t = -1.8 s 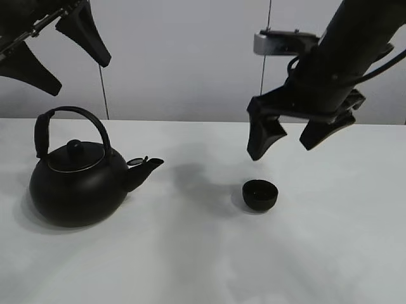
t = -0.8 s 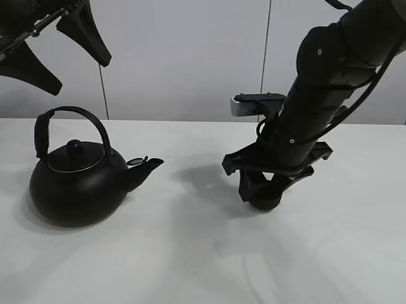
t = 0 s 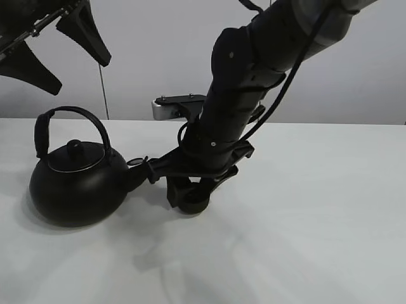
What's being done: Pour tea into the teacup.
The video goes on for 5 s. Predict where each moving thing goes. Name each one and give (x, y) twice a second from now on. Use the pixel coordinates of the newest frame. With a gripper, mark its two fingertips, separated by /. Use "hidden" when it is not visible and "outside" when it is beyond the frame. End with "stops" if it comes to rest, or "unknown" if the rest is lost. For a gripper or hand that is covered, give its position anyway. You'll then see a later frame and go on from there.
right gripper: (173, 205)/(204, 198) (180, 191)/(225, 176) (315, 156)/(336, 154) outside outside outside outside outside outside outside outside

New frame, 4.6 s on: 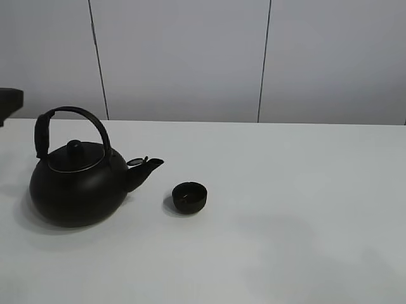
black teapot: (83, 175) (83, 175) (83, 175) (80, 174) (78, 172) (90, 165) (110, 155) (111, 157) (105, 161) (107, 159) (110, 157)
left gripper: outside outside (55, 151)/(67, 134) (52, 154)/(57, 134) (52, 155)/(50, 133) (67, 145)/(69, 122) (88, 134)/(94, 111) (92, 137)/(98, 113) (91, 145)/(97, 115) (94, 143)/(101, 113) (97, 141)/(104, 110)

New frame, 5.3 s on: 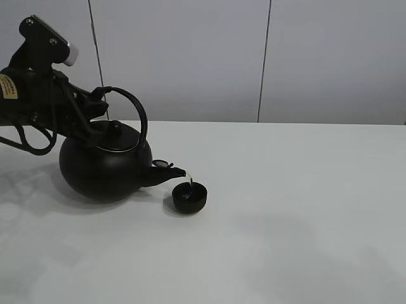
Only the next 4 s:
black teapot: (112, 155) (110, 149) (112, 126) (87, 145) (75, 158) (77, 172) stops
left gripper: (98, 139)/(106, 109) (96, 132)/(103, 104) (94, 102)/(94, 84) (67, 117)/(63, 103) (53, 131)/(49, 118) (55, 146)/(52, 131) outside outside outside

